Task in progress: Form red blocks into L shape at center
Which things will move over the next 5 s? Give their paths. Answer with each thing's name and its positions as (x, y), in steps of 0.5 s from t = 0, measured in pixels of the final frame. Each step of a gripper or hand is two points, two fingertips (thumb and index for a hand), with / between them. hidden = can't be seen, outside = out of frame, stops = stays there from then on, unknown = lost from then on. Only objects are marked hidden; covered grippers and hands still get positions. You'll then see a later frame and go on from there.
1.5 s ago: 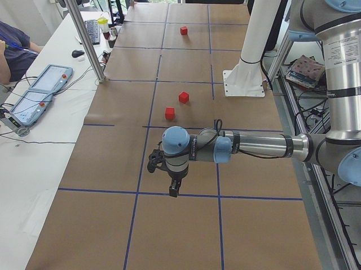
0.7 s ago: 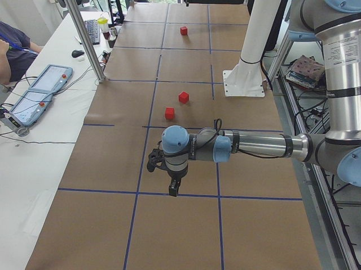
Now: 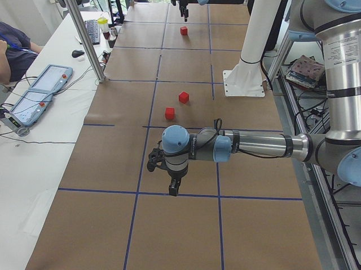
red block: (184, 31) (184, 31) (184, 31) (184, 31) (182, 34) (180, 37) (179, 43) (180, 61) (181, 76) (183, 79) (183, 80)
hand on the left: (5, 43)/(7, 45) (5, 42)/(7, 45) (4, 42)/(6, 44) (3, 42)/(6, 44) (3, 42)/(5, 44) (3, 43)/(5, 45) (8, 42)/(11, 45) (32, 39)/(35, 40) (53, 36)/(56, 37) (59, 36)/(63, 39) (64, 41)/(68, 43)
hand on the right: outside outside outside outside outside outside outside outside outside (65, 19)/(70, 19) (83, 18)/(90, 17)
robot's right gripper: (186, 23)/(183, 19) (186, 29)/(183, 24) (186, 33)/(182, 29) (186, 35)/(182, 30) (185, 35)/(183, 32) (181, 38)/(179, 35) (179, 52)/(178, 49) (179, 67)/(180, 63) (181, 82)/(182, 77) (182, 85)/(183, 80) (183, 84)/(184, 79)

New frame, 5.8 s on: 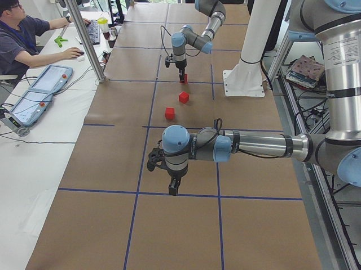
hand on the right: (85, 24)/(91, 22) (83, 23)/(88, 22) (80, 22)/(85, 21) stops
robot's left gripper: (175, 192)/(181, 173) (175, 192)/(181, 173) (176, 192)/(181, 173) (175, 192)/(181, 172) (164, 184)/(172, 165) (151, 169)/(160, 151) (151, 146)/(163, 133) (155, 118)/(167, 107) (171, 98)/(179, 88) (181, 95)/(188, 86) (181, 98)/(187, 89)
robot's right gripper: (184, 83)/(184, 78) (184, 84)/(184, 78) (183, 83)/(184, 75) (173, 65)/(174, 58) (158, 41)/(158, 35) (161, 18)/(158, 12) (183, 4)/outside (190, 2)/outside stops

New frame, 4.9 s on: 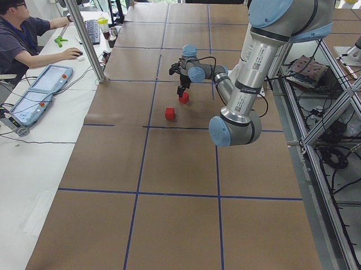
red block: (184, 97) (184, 97) (184, 97) (183, 97) (182, 95) (180, 92) (177, 87) (174, 81) (175, 80) stops
hand on the right: (79, 22)/(83, 21) (79, 22)/(83, 21) (79, 22)/(83, 21) (79, 22)/(83, 21) (79, 22)/(83, 21) (80, 22)/(84, 21) (83, 21)/(88, 21) (85, 21)/(91, 20) stops
robot's left gripper: (181, 97)/(187, 89) (181, 99)/(187, 91) (181, 101)/(188, 93) (181, 101)/(187, 94) (181, 101)/(186, 95) (178, 96)/(181, 91) (175, 89)/(176, 84) (173, 85)/(173, 80) (176, 83)/(176, 78) stops

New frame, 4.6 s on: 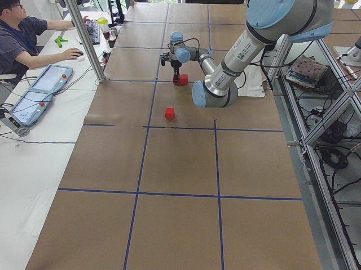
hand on the left: (78, 51)/(83, 53) (78, 51)/(83, 53) (78, 51)/(83, 53) (78, 51)/(83, 53) (76, 51)/(82, 53) (75, 51)/(81, 53) (75, 51)/(81, 53) (75, 51)/(81, 52) (75, 51)/(81, 52) (68, 40)/(73, 42) (56, 22)/(59, 24)
hand on the right: (86, 18)/(92, 21) (88, 20)/(94, 21) (89, 22)/(95, 22) (89, 23)/(95, 22) (84, 22)/(90, 21) (80, 20)/(85, 20) (70, 25)/(74, 26) (57, 36)/(59, 37) (44, 46)/(43, 49) (43, 41)/(41, 42) (52, 24)/(49, 22)

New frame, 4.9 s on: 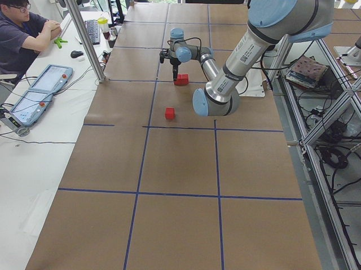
red block: (170, 114) (170, 114) (170, 114) (170, 114) (170, 114) (170, 114) (170, 114) (170, 113) (170, 106) (174, 97) (177, 89)
hand on the left: (56, 23)/(60, 25) (51, 19)/(55, 22) (46, 16)/(50, 19) (44, 15)/(47, 17) (41, 13)/(44, 15) (39, 12)/(42, 14) (41, 13)/(45, 15) (43, 14)/(47, 15) stops
hand on the right: (53, 24)/(50, 22) (47, 21)/(44, 19) (42, 18)/(39, 16) (40, 17)/(38, 15) (38, 16)/(36, 14) (37, 16)/(34, 13) outside outside outside outside outside
robot's left gripper: (174, 82)/(174, 73) (165, 95)/(166, 85) (162, 108)/(164, 97) (163, 110)/(165, 100) (165, 113)/(167, 103) (167, 115)/(169, 105) (168, 117)/(169, 107) (168, 116)/(169, 110) (169, 110)/(169, 104) (172, 97)/(168, 92) (181, 91)/(174, 88)

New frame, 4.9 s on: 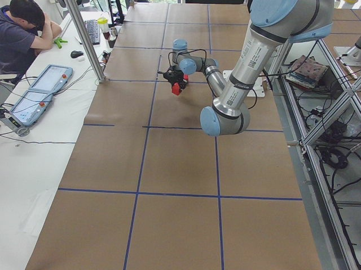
robot's left gripper: (180, 92)/(173, 89) (179, 86)/(172, 84) (180, 85)/(173, 84) (180, 85)/(173, 85) (180, 85)/(172, 85) (180, 86)/(172, 85) (180, 86)/(172, 86) (181, 86)/(173, 86) (182, 86)/(174, 86) (182, 86)/(175, 86) (185, 86)/(173, 85)

